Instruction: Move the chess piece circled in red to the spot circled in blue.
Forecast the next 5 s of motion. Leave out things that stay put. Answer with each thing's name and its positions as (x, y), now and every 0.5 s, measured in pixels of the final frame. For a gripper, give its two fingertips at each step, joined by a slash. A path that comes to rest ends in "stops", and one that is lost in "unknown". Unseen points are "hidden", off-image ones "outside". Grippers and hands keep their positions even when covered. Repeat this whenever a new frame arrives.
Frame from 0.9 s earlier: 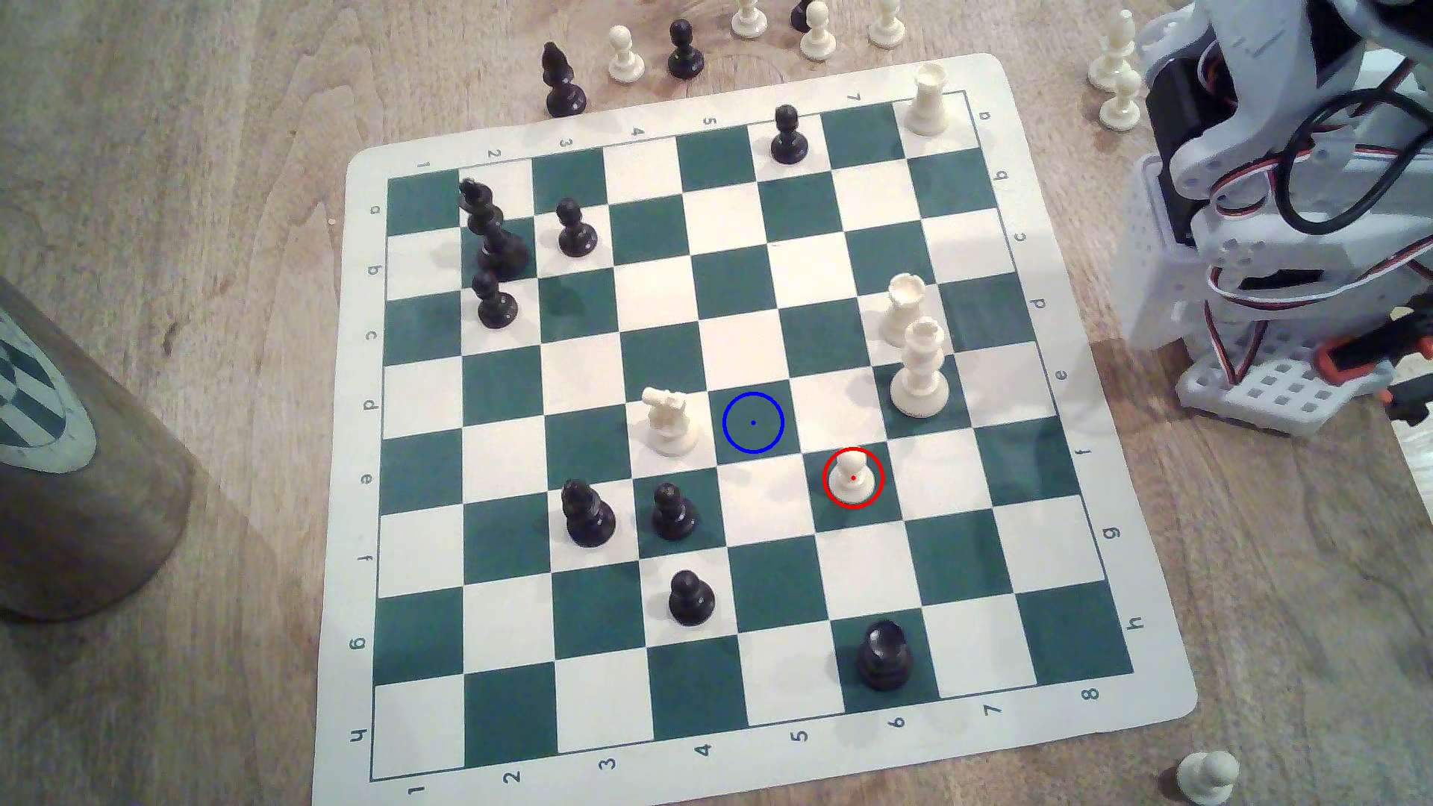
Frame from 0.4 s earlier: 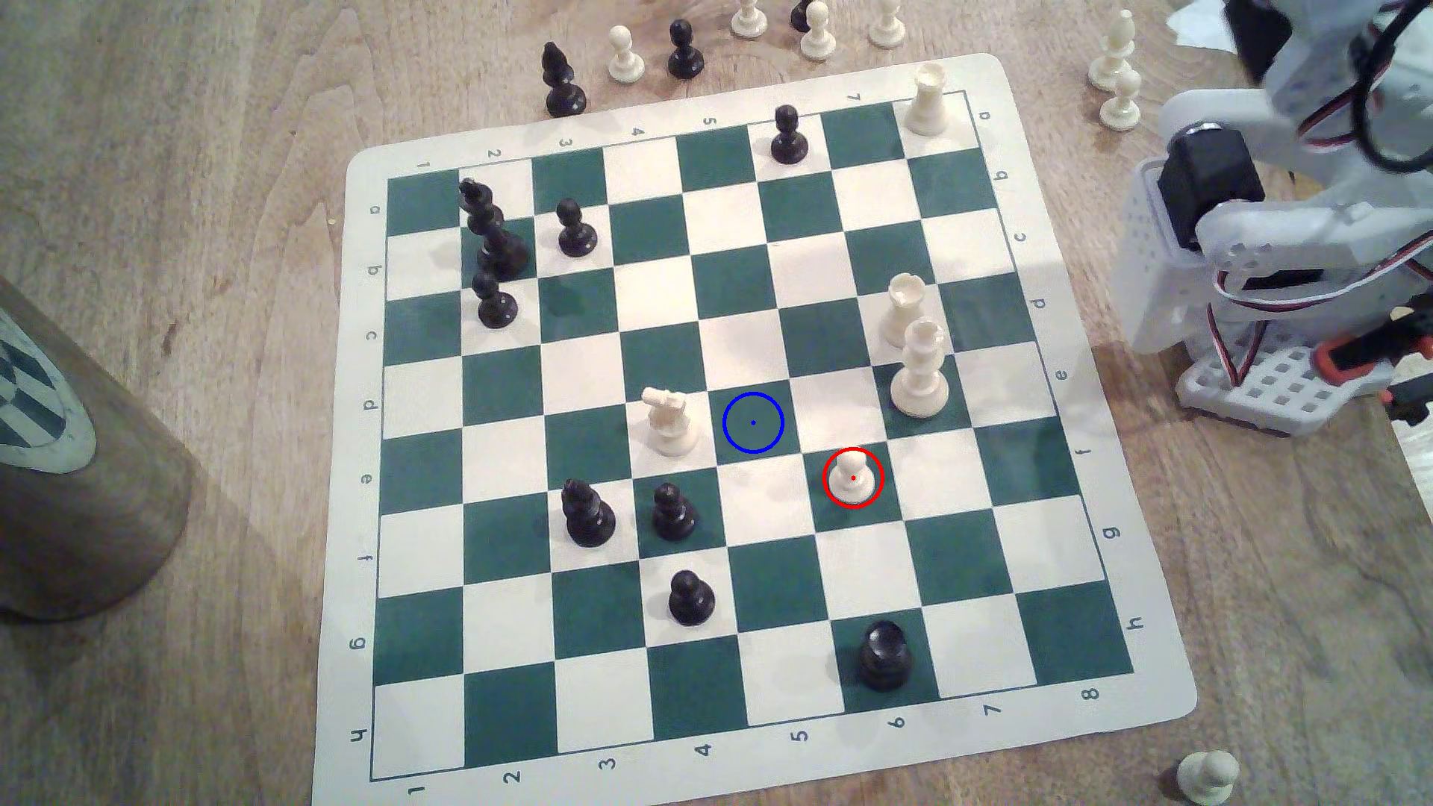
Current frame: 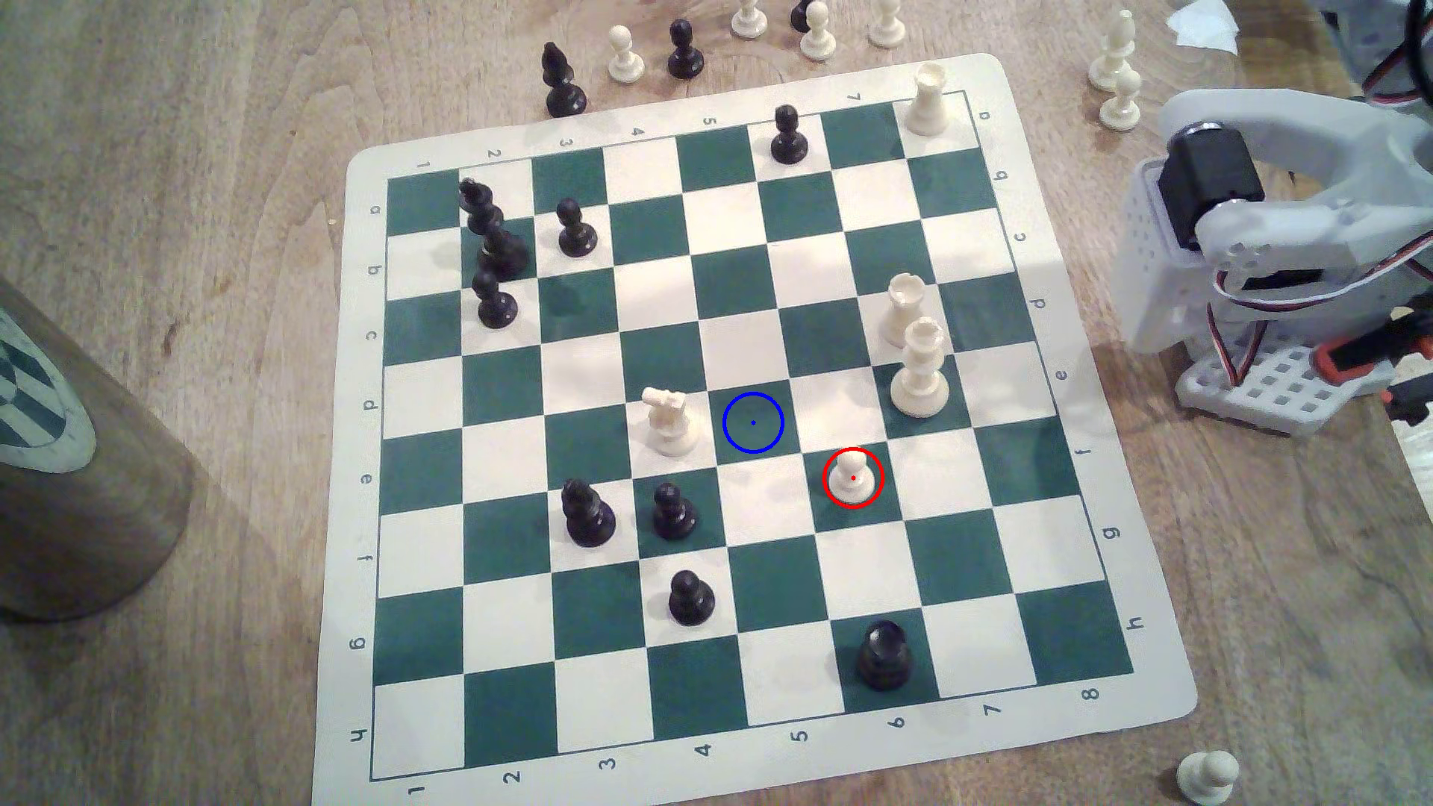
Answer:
white pawn: (851, 477) (851, 477) (851, 477) (851, 477) (851, 477) (851, 477) (851, 477) (851, 477) (850, 476) (840, 467) (795, 448)
white gripper with red tips: outside (967, 163)/(923, 125) (918, 376)/(907, 354) (934, 439)/(918, 376) (943, 475)/(916, 398) (907, 528)/(882, 446) (873, 535)/(855, 461) (860, 529)/(848, 461) (850, 514)/(846, 461) (841, 479)/(835, 451) (797, 447)/(786, 414)

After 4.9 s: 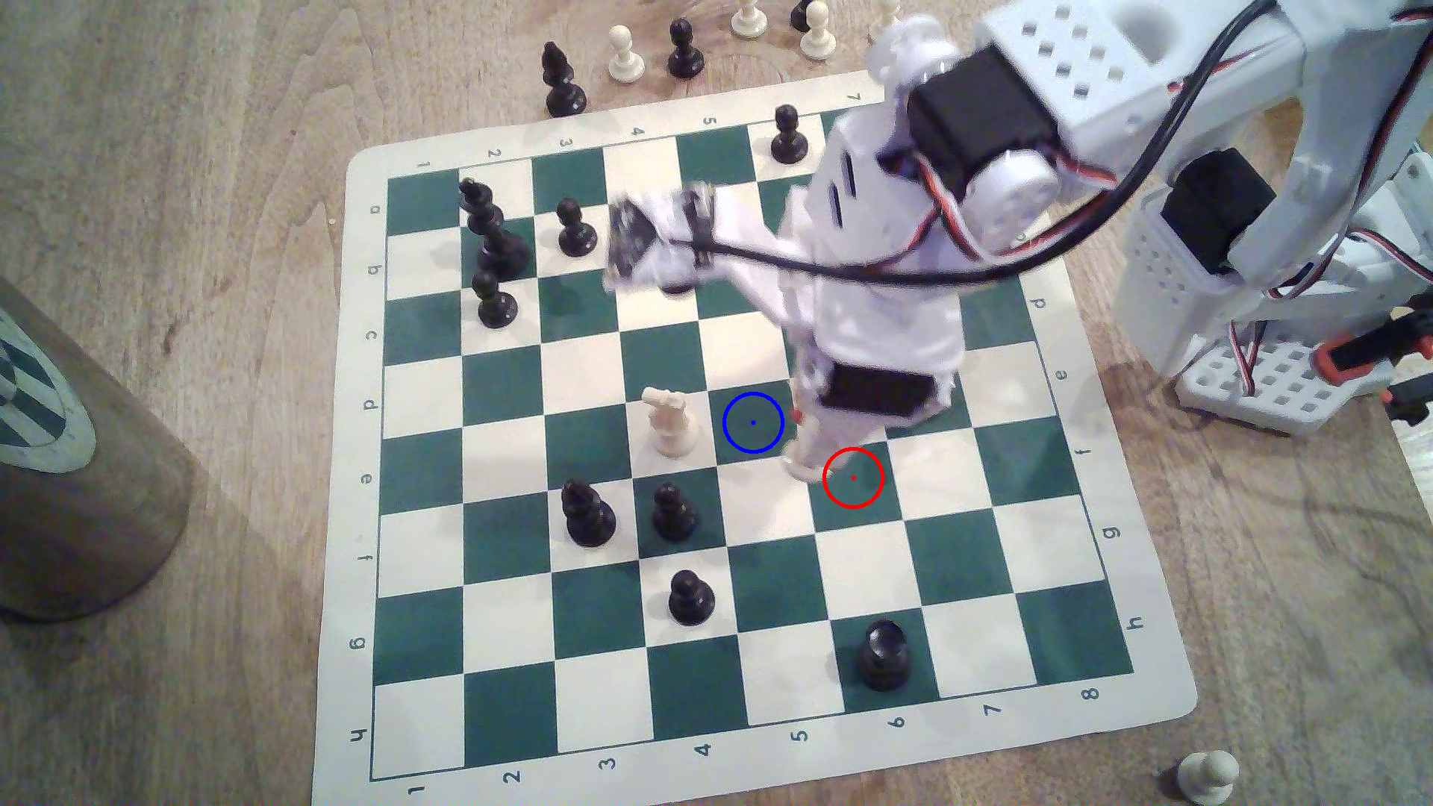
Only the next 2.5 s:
white pawn: (806, 455) (752, 421) stops
white gripper with red tips: (808, 452)/(797, 419) (750, 425)/(743, 396) (752, 419)/(746, 394) (746, 430)/(741, 392) (757, 452)/(745, 391) (766, 470)/(748, 390)

